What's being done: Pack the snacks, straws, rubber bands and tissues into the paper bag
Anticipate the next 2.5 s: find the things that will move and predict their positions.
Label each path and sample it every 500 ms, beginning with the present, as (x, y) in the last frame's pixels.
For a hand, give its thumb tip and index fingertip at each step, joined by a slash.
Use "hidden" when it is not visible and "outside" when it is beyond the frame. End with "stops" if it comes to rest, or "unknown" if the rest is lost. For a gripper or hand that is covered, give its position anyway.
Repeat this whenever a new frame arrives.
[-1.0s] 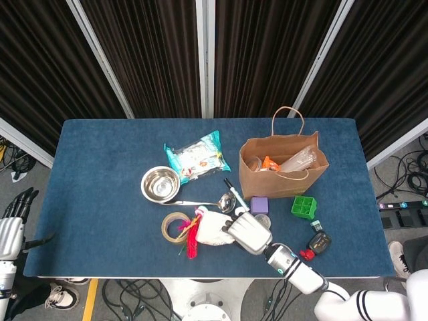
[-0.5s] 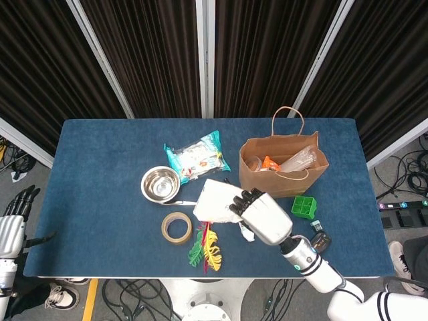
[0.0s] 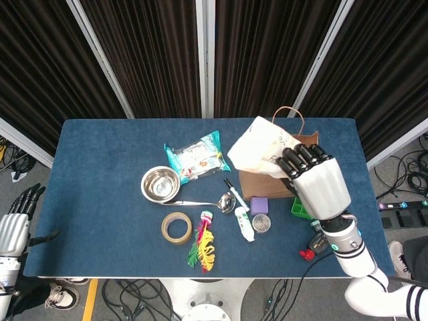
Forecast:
white paper packet: (263, 148) (279, 139) (286, 141) (282, 155) (279, 159) (279, 159)
left robot hand: (58, 233)/(45, 188) (62, 232)/(51, 187) (66, 231)/(56, 187) (67, 230)/(57, 185) stops
right robot hand: (281, 177)/(277, 160) (293, 164)/(290, 147) (300, 161)/(296, 143) (302, 166)/(296, 144) (311, 171)/(309, 145) (318, 185)/(320, 156)

